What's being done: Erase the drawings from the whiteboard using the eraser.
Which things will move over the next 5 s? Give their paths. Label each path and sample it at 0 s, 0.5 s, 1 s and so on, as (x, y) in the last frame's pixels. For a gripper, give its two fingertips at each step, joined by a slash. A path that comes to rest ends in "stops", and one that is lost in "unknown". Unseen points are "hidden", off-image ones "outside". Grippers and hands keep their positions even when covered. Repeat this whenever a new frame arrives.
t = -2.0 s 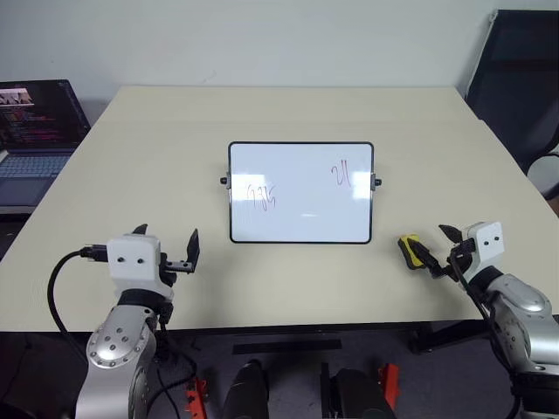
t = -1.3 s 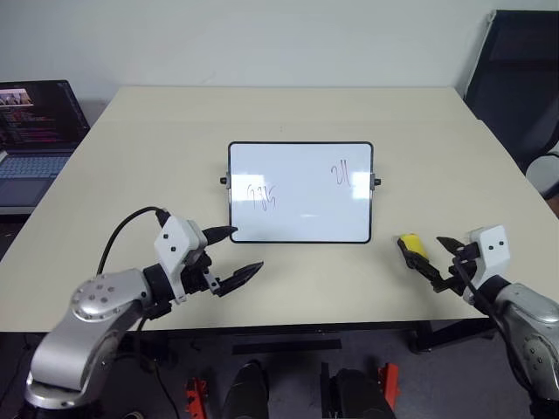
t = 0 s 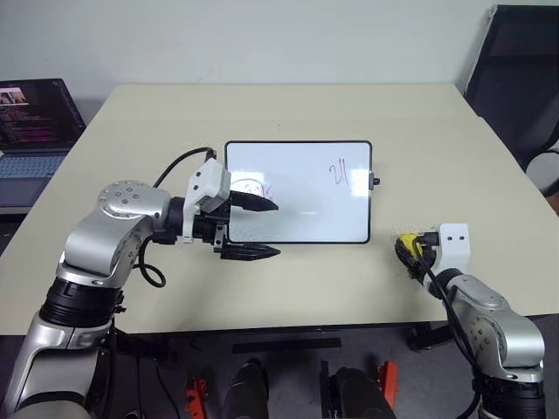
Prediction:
yellow and black eraser: (411, 251) (409, 247) (349, 178) (341, 165) (337, 185) (340, 173) (345, 183) (346, 163) (339, 185) (286, 199) (252, 198)
left gripper: (279, 208)/(281, 251) (274, 206)/(279, 248) (263, 197)/(273, 235) (259, 196)/(269, 234) (261, 195)/(270, 234) (263, 196)/(271, 235) (262, 197)/(271, 236) (260, 197)/(269, 236) (250, 196)/(263, 233) (211, 210)/(232, 243) (185, 219)/(210, 248)
right gripper: (396, 241)/(422, 235) (393, 236)/(419, 234) (332, 174)/(357, 168) (328, 168)/(348, 158) (326, 188)/(345, 177) (328, 176)/(347, 165) (333, 186)/(353, 175) (334, 167)/(354, 156) (327, 188)/(347, 177) (272, 205)/(290, 190) (240, 200)/(252, 183)

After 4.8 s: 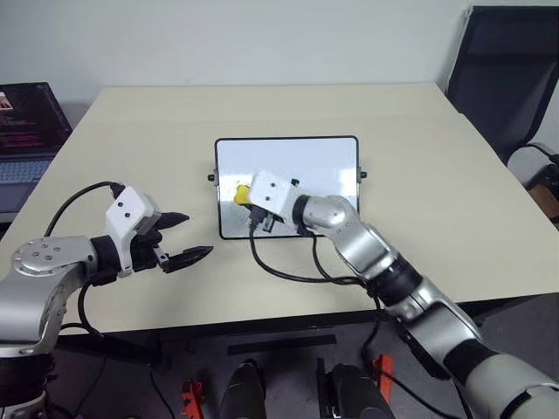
yellow and black eraser: (252, 198) hidden hidden hidden hidden hidden hidden (285, 181) (275, 203) (271, 201) (284, 195)
left gripper: (190, 217)/(214, 247) (178, 222)/(204, 251) (179, 220)/(204, 250) (181, 219)/(206, 248) (183, 219)/(207, 248) (185, 218)/(209, 248) (189, 214)/(212, 244) (196, 210)/(218, 241) (205, 206)/(225, 237) (208, 207)/(228, 238) (221, 206)/(240, 238)
right gripper: (243, 205)/(256, 189) (236, 193)/(245, 174) (243, 205)/(250, 185) (250, 209)/(254, 189) (259, 215)/(262, 195) (269, 221)/(270, 200) (270, 205)/(274, 184) (274, 189)/(283, 170) (267, 212)/(272, 192) (264, 211)/(268, 191) (273, 202)/(286, 185)

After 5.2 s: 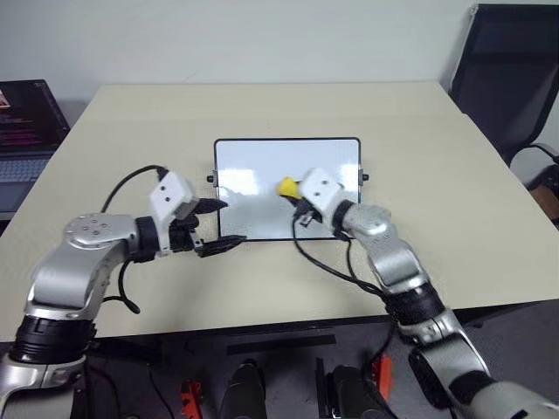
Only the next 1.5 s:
yellow and black eraser: (293, 191) (400, 228) (406, 231) (408, 229)
left gripper: (229, 204)/(247, 237) (307, 212)/(312, 253) (331, 209)/(334, 249) (322, 210)/(328, 249)
right gripper: (280, 196)/(299, 182) (387, 227)/(410, 217) (391, 221)/(421, 220) (390, 212)/(428, 215)

